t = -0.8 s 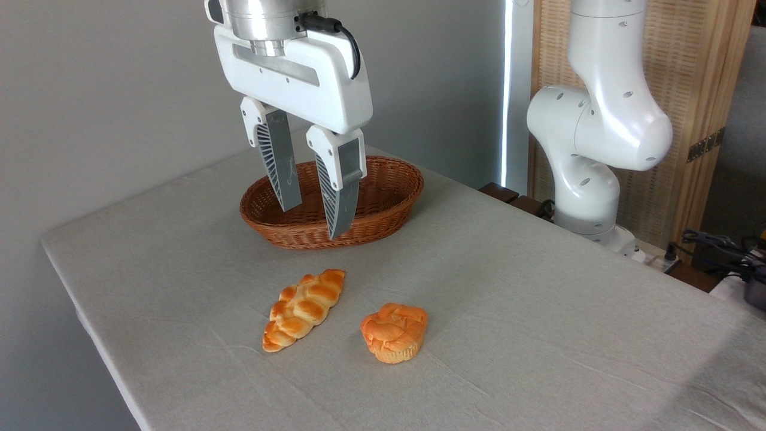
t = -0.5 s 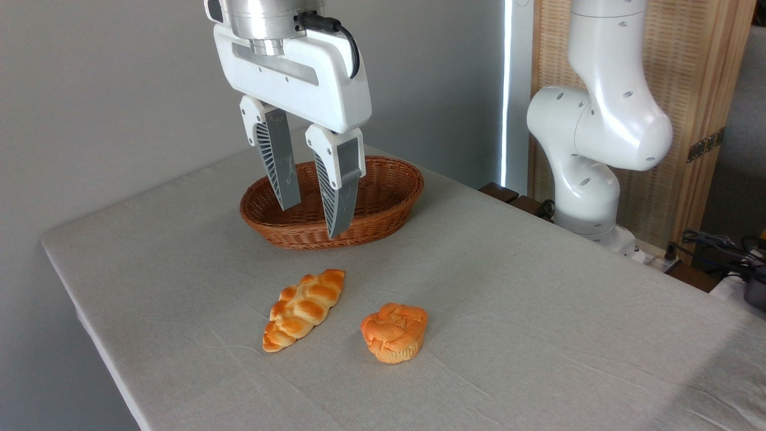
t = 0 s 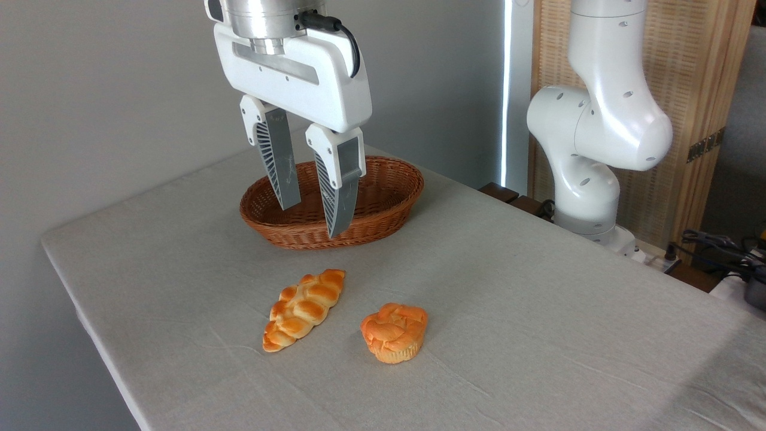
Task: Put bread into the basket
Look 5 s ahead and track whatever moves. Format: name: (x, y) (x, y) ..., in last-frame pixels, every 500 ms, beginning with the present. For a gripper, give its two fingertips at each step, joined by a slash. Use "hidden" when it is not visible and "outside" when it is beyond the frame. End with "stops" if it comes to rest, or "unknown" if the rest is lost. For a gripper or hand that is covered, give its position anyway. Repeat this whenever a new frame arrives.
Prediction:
braided bread loaf: (303, 309) (303, 309) (303, 309) (303, 309) (303, 309) (303, 309) (303, 308) (297, 299) (293, 233) (290, 168) (299, 188)
robot gripper: (284, 210)/(330, 238) (281, 207)/(327, 236) (269, 218)/(311, 249) (265, 247)/(302, 278) (274, 274)/(306, 305) (280, 289)/(308, 320) (287, 295)/(308, 321) (284, 285)/(300, 308) (284, 223)/(294, 239) (284, 160)/(288, 170) (293, 183)/(299, 194)

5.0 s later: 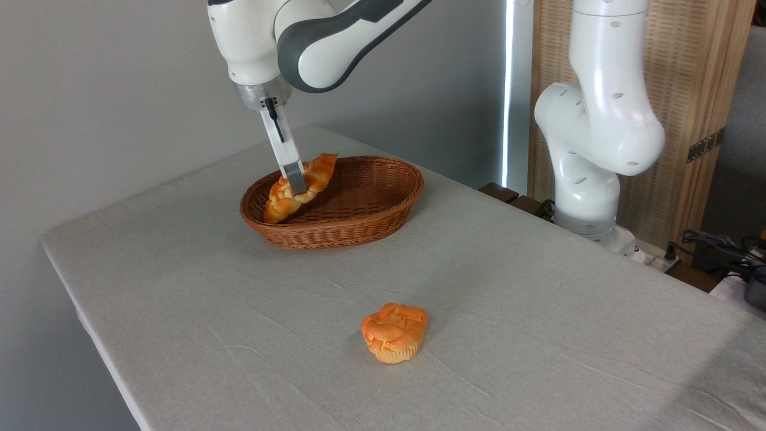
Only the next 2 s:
robot gripper: (293, 183)/(299, 194) (274, 178)/(284, 194) (274, 170)/(296, 191) (276, 164)/(308, 189) (281, 169)/(320, 193)

